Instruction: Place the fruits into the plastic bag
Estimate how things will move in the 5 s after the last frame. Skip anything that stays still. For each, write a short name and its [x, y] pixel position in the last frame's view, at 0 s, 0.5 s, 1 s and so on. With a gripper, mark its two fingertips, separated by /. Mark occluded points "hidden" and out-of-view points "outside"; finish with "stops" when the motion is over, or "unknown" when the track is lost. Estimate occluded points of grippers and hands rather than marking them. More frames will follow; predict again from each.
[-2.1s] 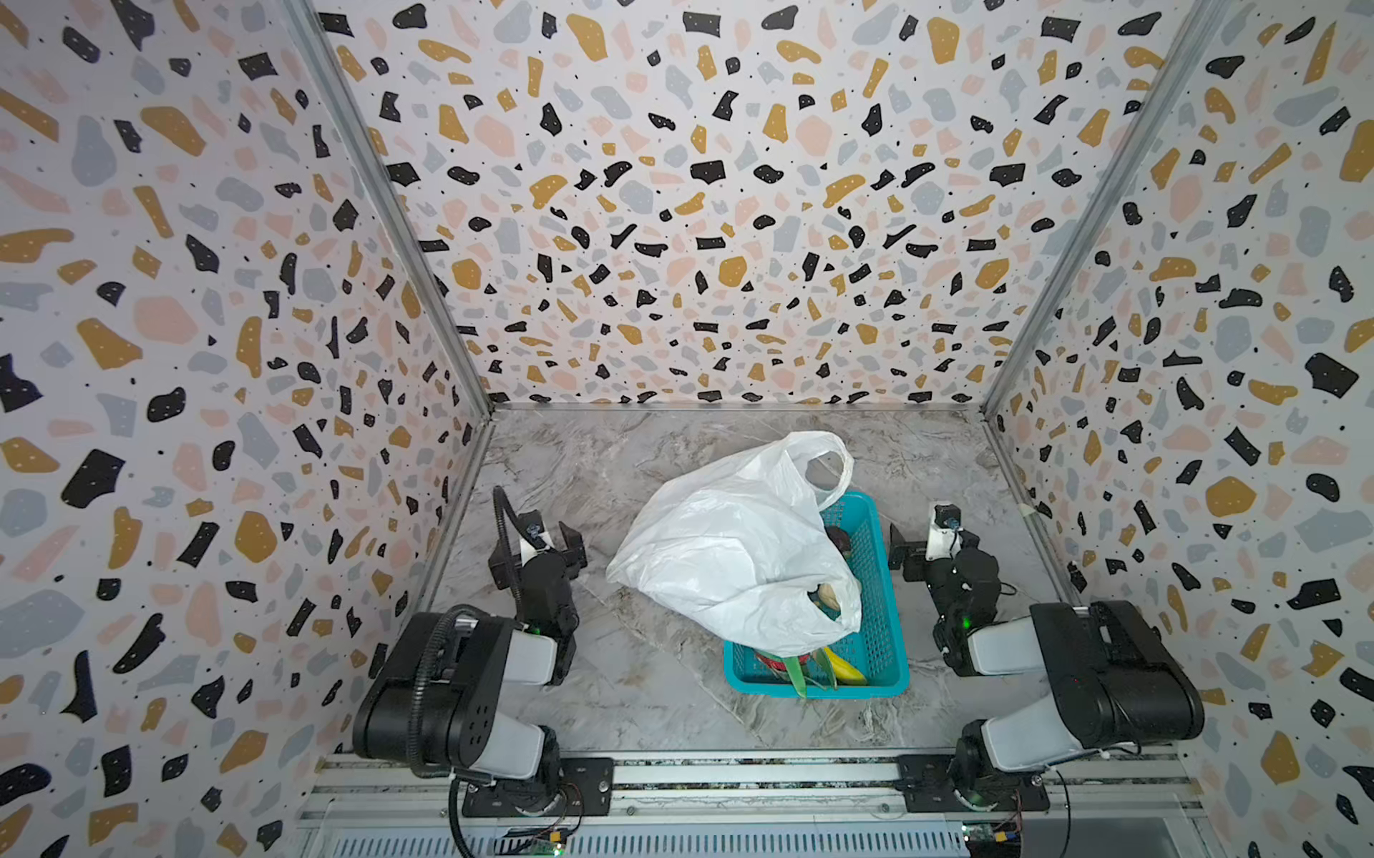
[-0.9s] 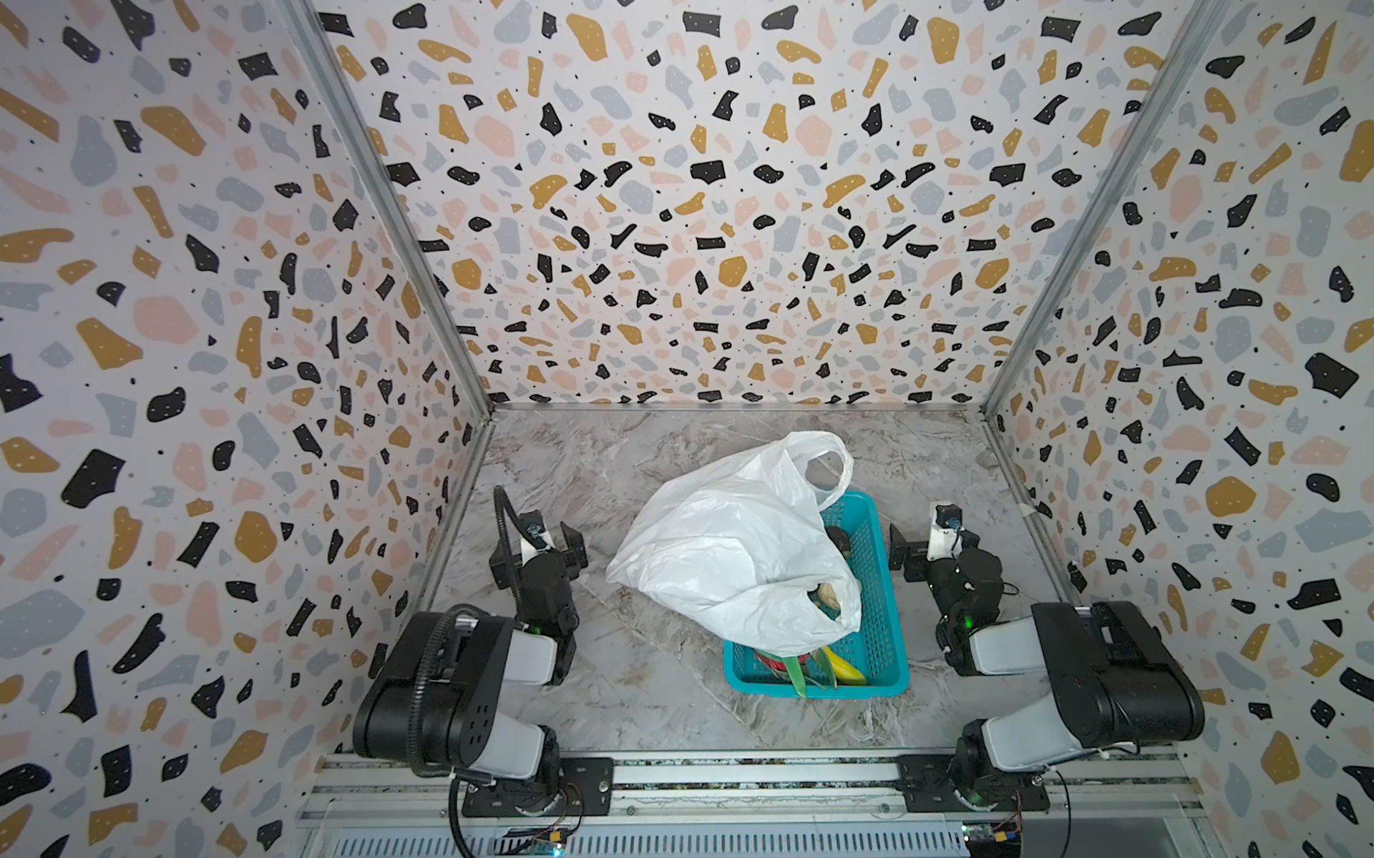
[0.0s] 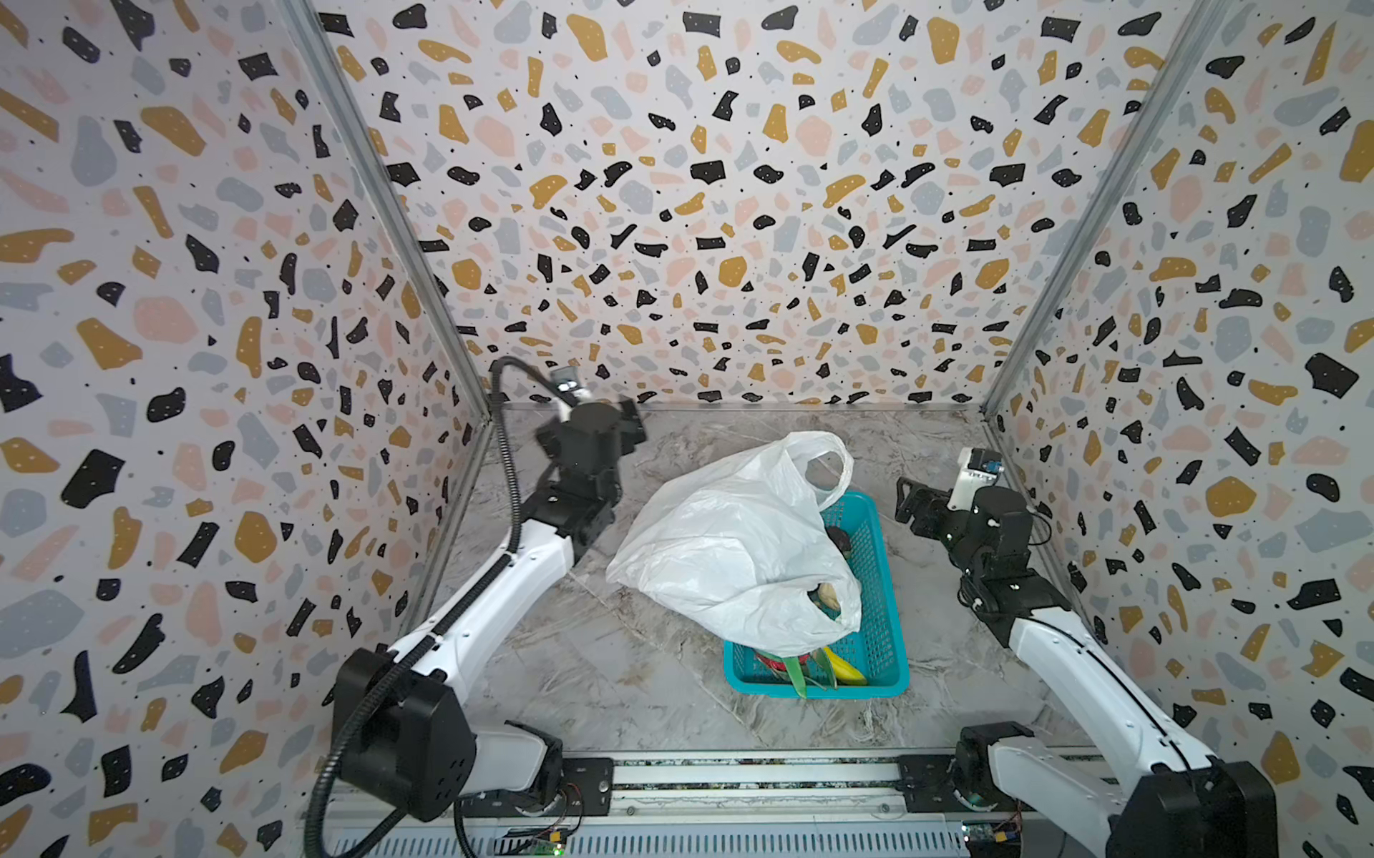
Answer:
white plastic bag: [734, 549] [734, 549] [738, 547] [732, 538] [718, 531] [718, 526] [715, 520] [707, 513] [693, 501] [693, 501] [692, 513]
left gripper: [616, 408]/[638, 403] [852, 480]/[872, 495] [861, 462]/[878, 474] [808, 453]/[816, 464] [739, 451]/[739, 460] [732, 456]/[732, 462] [716, 450]/[716, 457] [685, 446]/[685, 453] [616, 457]/[616, 466] [615, 430]/[615, 439] [614, 449]/[615, 458]
right gripper: [900, 480]/[902, 506] [900, 506]/[897, 532] [894, 509]/[894, 536] [879, 511]/[885, 541] [834, 512]/[848, 549] [780, 508]/[795, 549] [776, 497]/[789, 526] [773, 488]/[784, 501] [791, 475]/[793, 480] [784, 486]/[784, 490] [785, 497]/[785, 502]

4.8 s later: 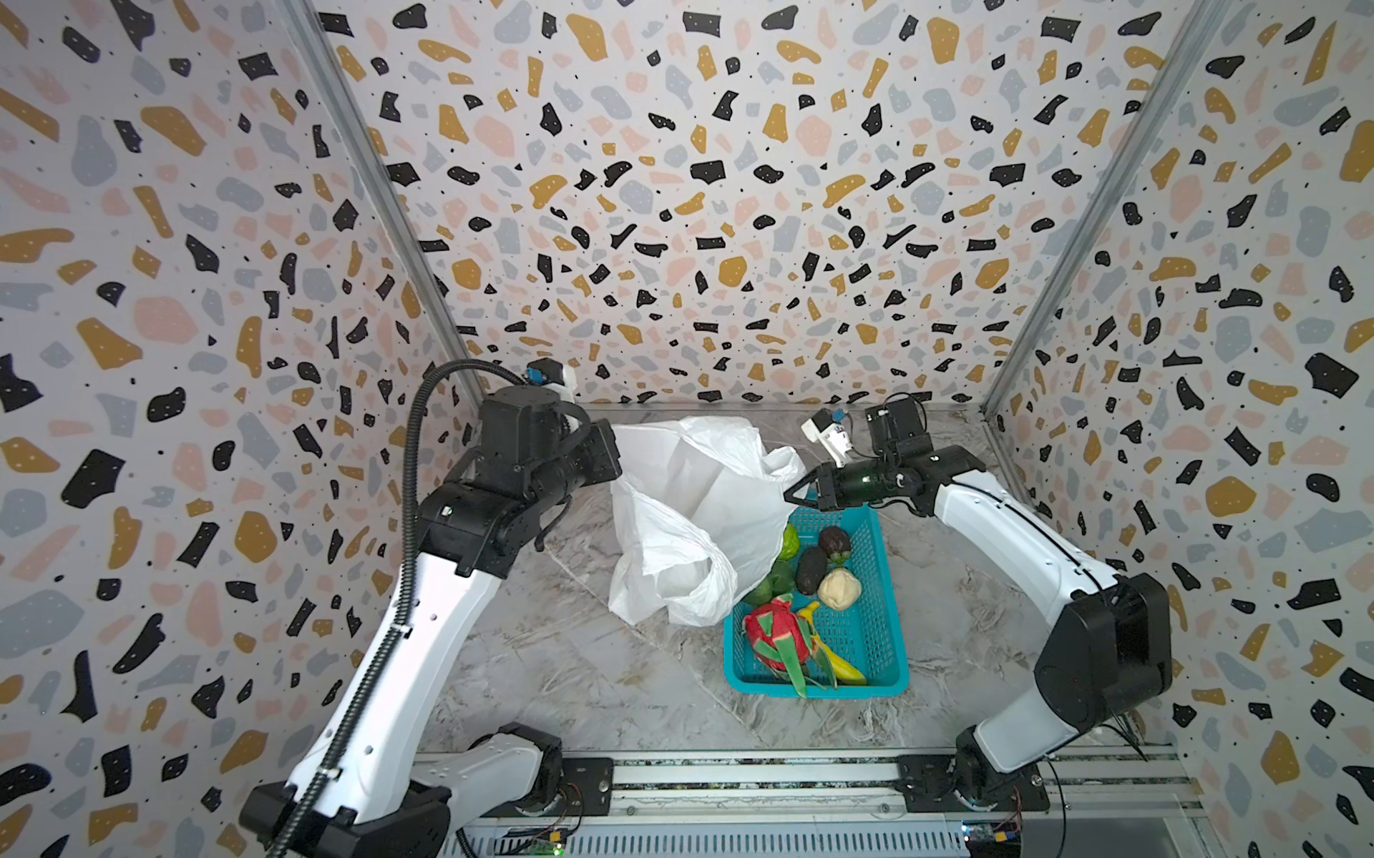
white plastic bag: [693, 511] [690, 519] [692, 515] [695, 520] [696, 521] [692, 518] [688, 511] [689, 511] [689, 511] [683, 514] [664, 528]
small green avocado: [754, 583] [754, 583] [754, 583] [754, 583] [754, 583] [754, 583] [754, 583] [763, 578] [817, 528] [747, 506] hidden
left gripper: [614, 438]/[614, 446] [614, 473]/[616, 482] [612, 480]/[615, 488] [614, 480]/[616, 489] [614, 480]/[616, 489] [614, 480]/[616, 489] [614, 482]/[616, 491] [614, 483]/[616, 491] [614, 483]/[616, 491] stops
right gripper: [784, 493]/[784, 498] [787, 505]/[787, 511] [790, 490]/[793, 497] [840, 488]/[856, 519] [821, 546]/[830, 580] [771, 580]/[782, 613] [742, 578]/[756, 604] [751, 571]/[768, 597] [807, 528]/[818, 552] [733, 507]/[748, 537] [693, 546]/[702, 576]

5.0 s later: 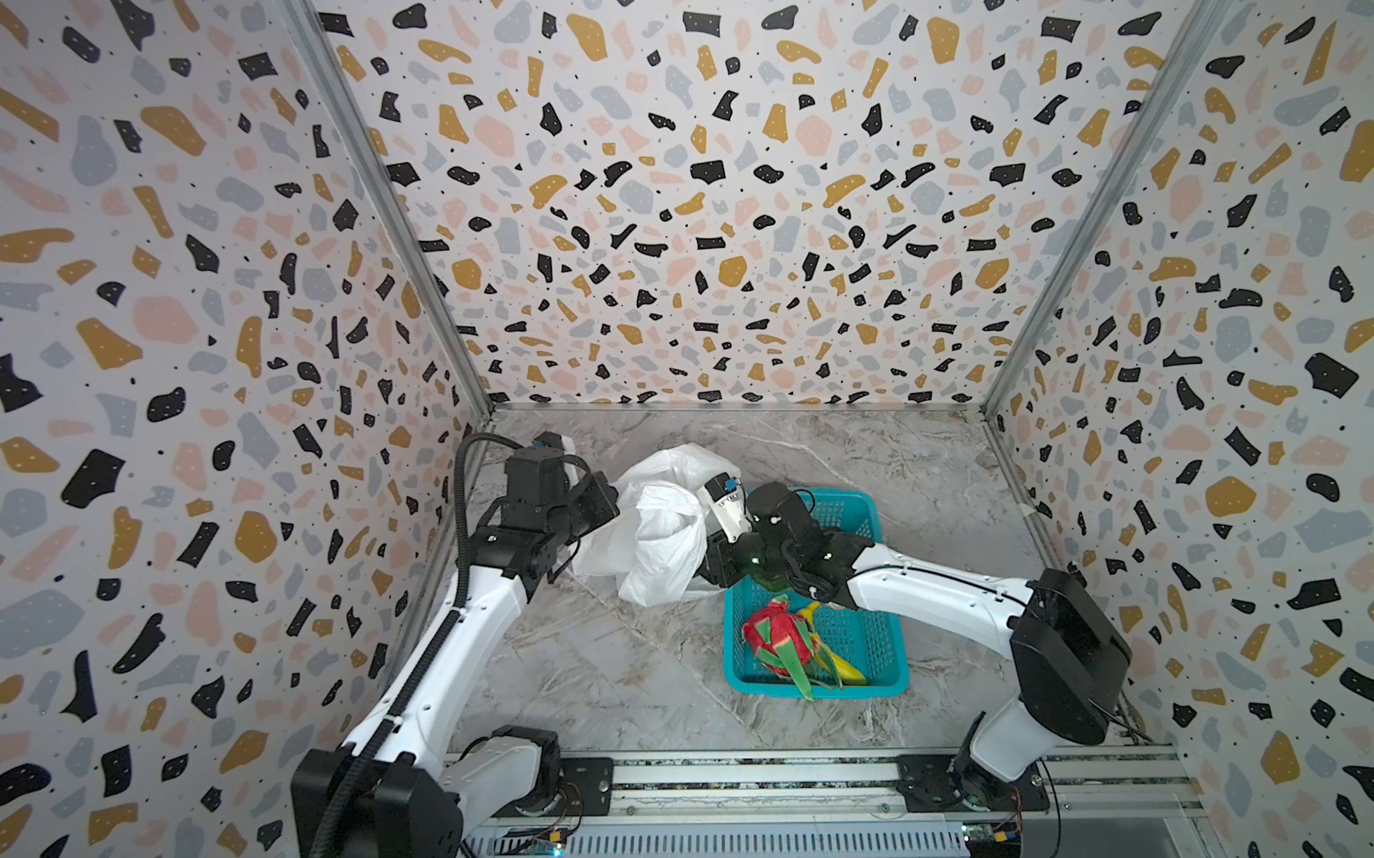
white plastic bag: [663, 528] [671, 528] [677, 528] [679, 528] [681, 528] [681, 528] [680, 527] [679, 526] [646, 515] [623, 517] [689, 521]
pale yellow pear: hidden hidden [839, 588] [839, 588] [839, 588] [836, 589] [824, 584] [781, 557] [702, 527] [661, 519] [729, 458]
left gripper: [616, 493]/[618, 502] [616, 495]/[618, 503] [616, 495]/[618, 504] [616, 495]/[618, 504] [616, 496]/[618, 505] [616, 499]/[618, 507] [616, 500]/[618, 508] [616, 500]/[618, 508] [615, 501]/[617, 510] [618, 502]/[620, 511] [663, 463]/[663, 469]
right gripper: [691, 547]/[700, 577] [720, 528]/[734, 562] [752, 515]/[770, 551] [799, 525]/[808, 558] [821, 545]/[826, 578] [816, 568]/[821, 602] [806, 572]/[813, 606] [767, 559]/[778, 588] [696, 520]/[702, 549] [659, 506]/[666, 536] [715, 463]/[732, 488]

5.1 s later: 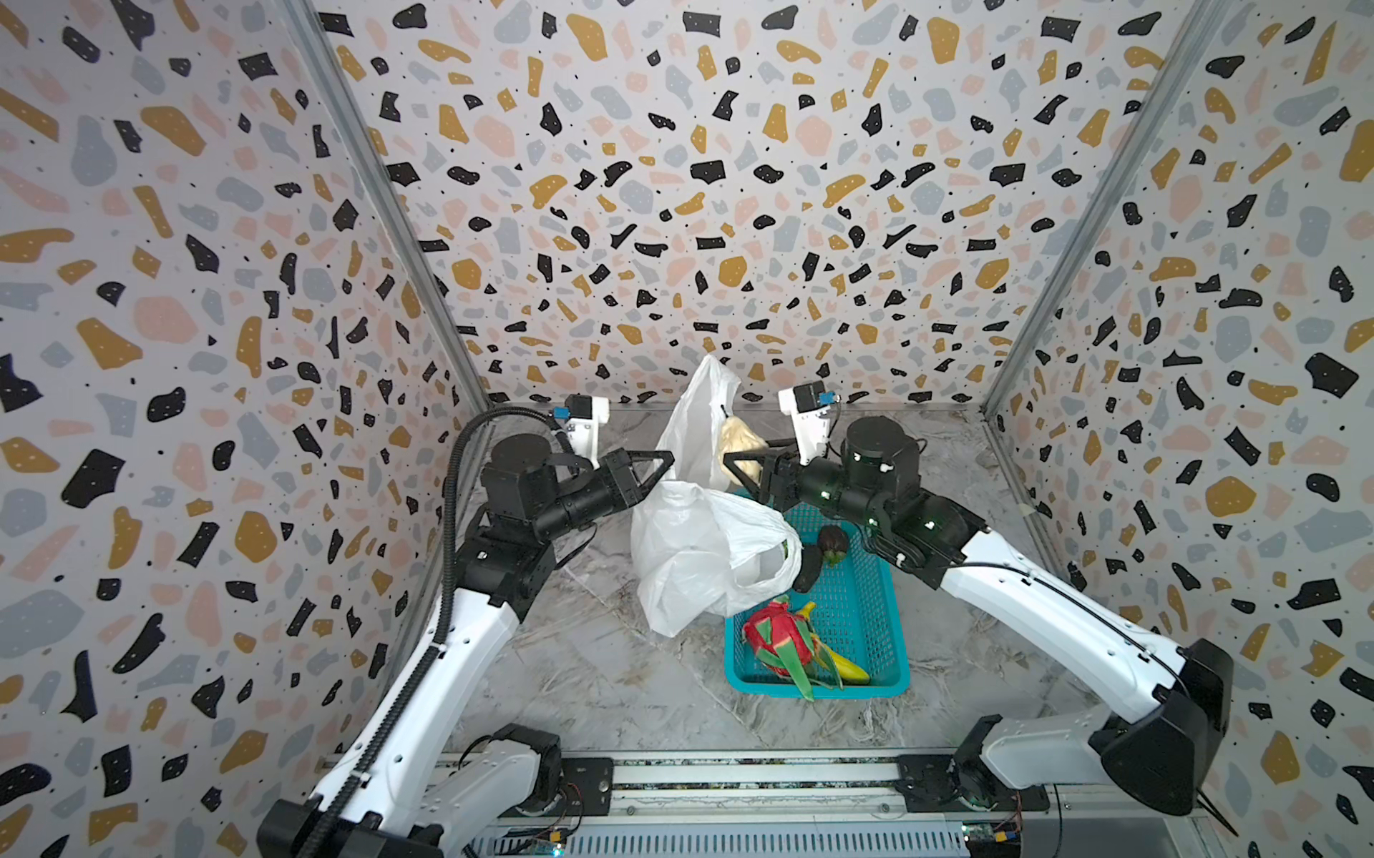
white plastic bag: [702, 521] [704, 515] [693, 532] [687, 528] [689, 530] [691, 530] [691, 531] [691, 532] [691, 532] [685, 533] [670, 544]
pale yellow pear: [743, 446] [749, 491] [726, 504] hidden hidden hidden hidden hidden hidden hidden hidden
black avocado: [805, 568] [805, 568] [805, 568] [805, 568] [805, 568] [805, 568] [805, 568] [805, 568] [797, 541] [745, 523] hidden
left gripper: [672, 455]/[672, 461] [646, 493]/[646, 500] [635, 502]/[635, 508] stops
right gripper: [726, 455]/[745, 478] [739, 502]/[758, 517] [717, 515]/[736, 530] [704, 528]/[719, 556] [741, 523]/[758, 558] [788, 556]/[799, 590] [792, 554]/[799, 588] [797, 553]/[799, 586] [787, 530]/[792, 562] [725, 527]/[740, 558] [695, 550]/[712, 584]

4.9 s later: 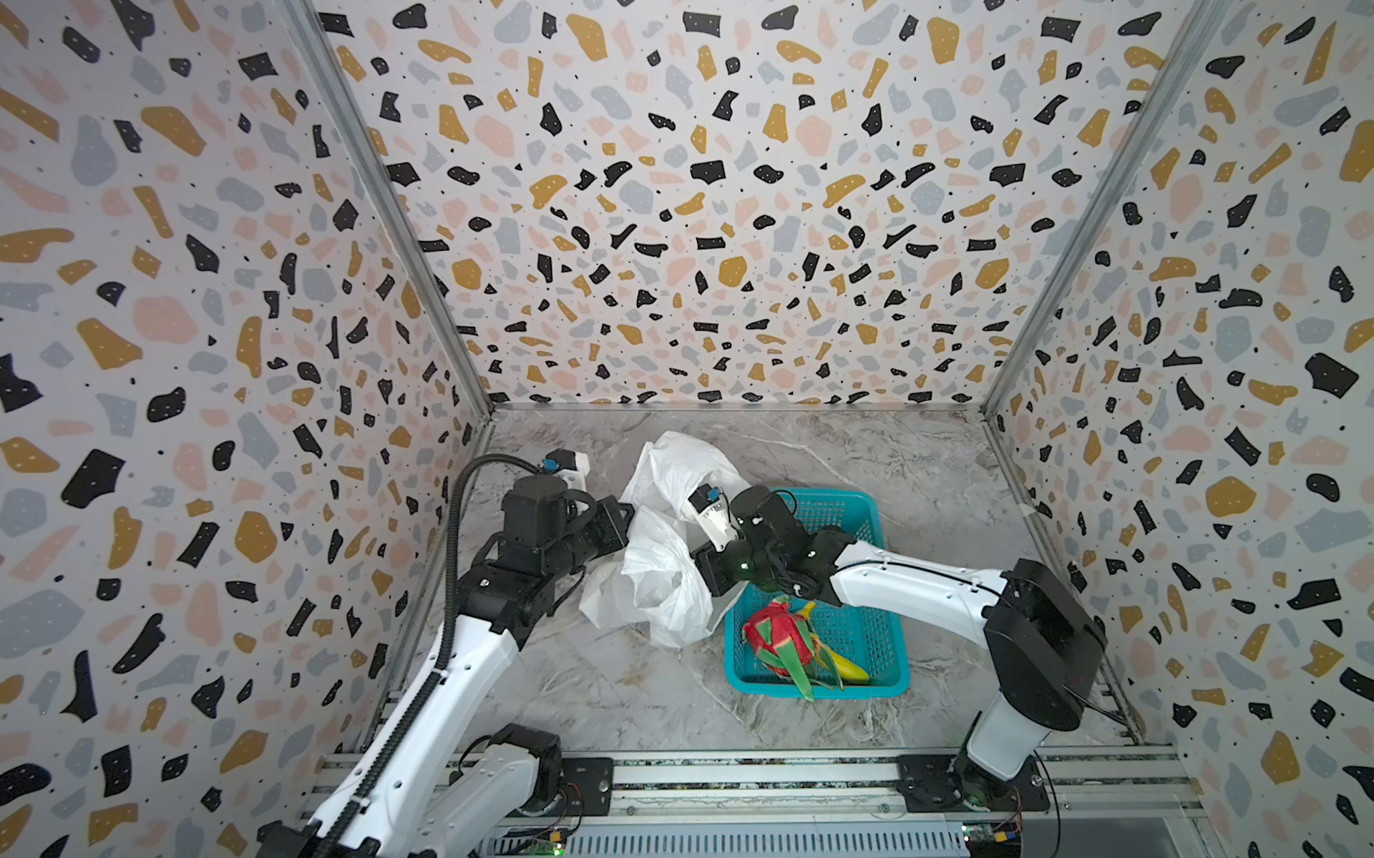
dark green avocado: hidden hidden [769, 568] [769, 568] [769, 568] [775, 567] [773, 562] [726, 547] [689, 594] hidden hidden
right gripper: [687, 551]/[704, 586] [725, 544]/[742, 577] [762, 537]/[779, 568] [772, 539]/[786, 569] [763, 547]/[771, 578] [764, 551]/[769, 583] [761, 554]/[771, 582] [717, 549]/[734, 573] [668, 588]/[685, 618] [711, 560]/[747, 596] [775, 532]/[795, 566]

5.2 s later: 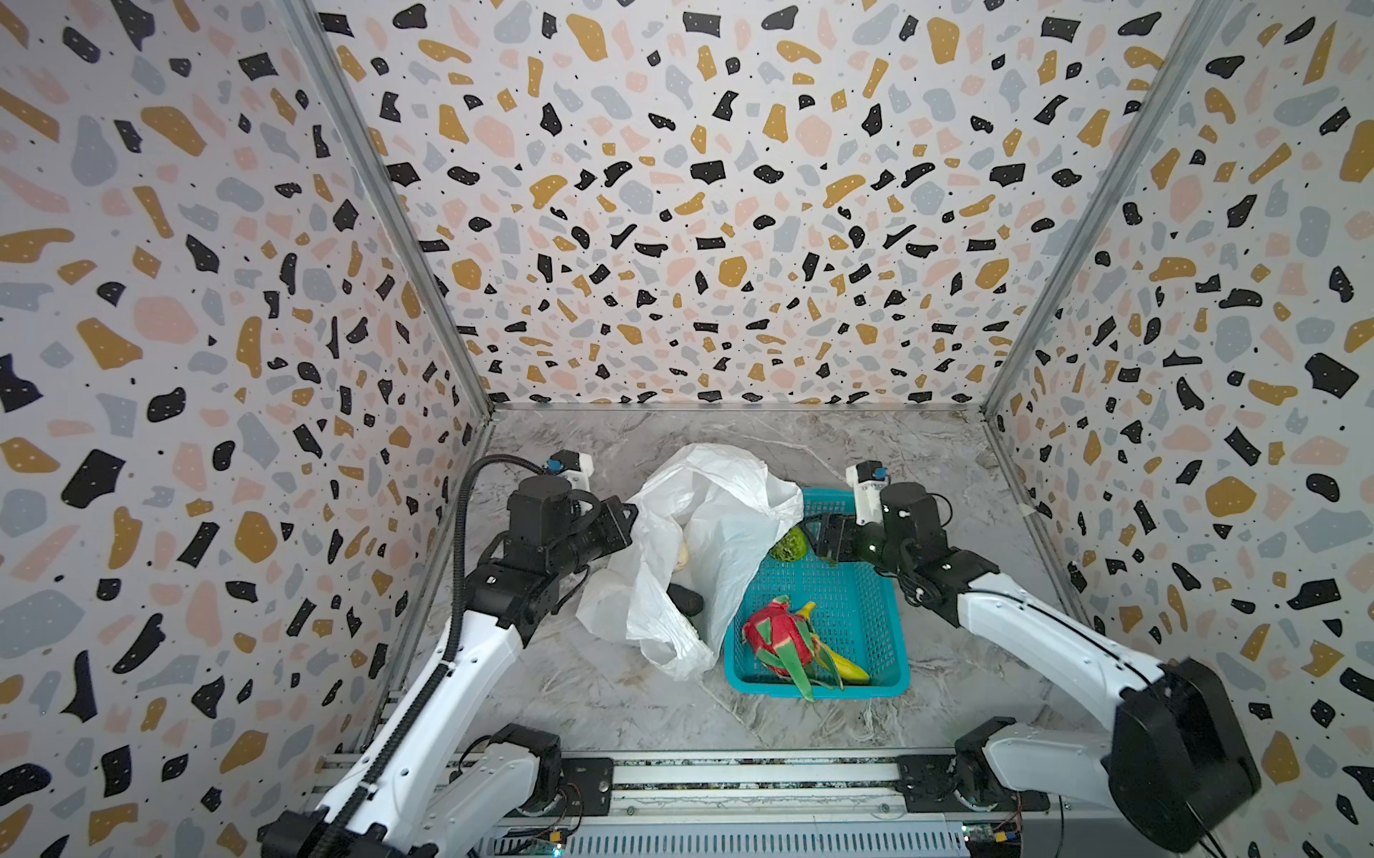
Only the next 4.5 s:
bright green round fruit: [788, 543] [788, 543] [791, 539] [781, 509] [721, 515] [703, 536] [698, 561] [701, 571] stops
right gripper: [801, 521]/[814, 553] [781, 526]/[784, 551] [778, 527]/[780, 553] [766, 504]/[781, 535] [706, 514]/[732, 545] [690, 524]/[709, 550] [699, 536]/[735, 567] [795, 483]/[832, 526] [816, 492]/[838, 524] [805, 513]/[812, 543]

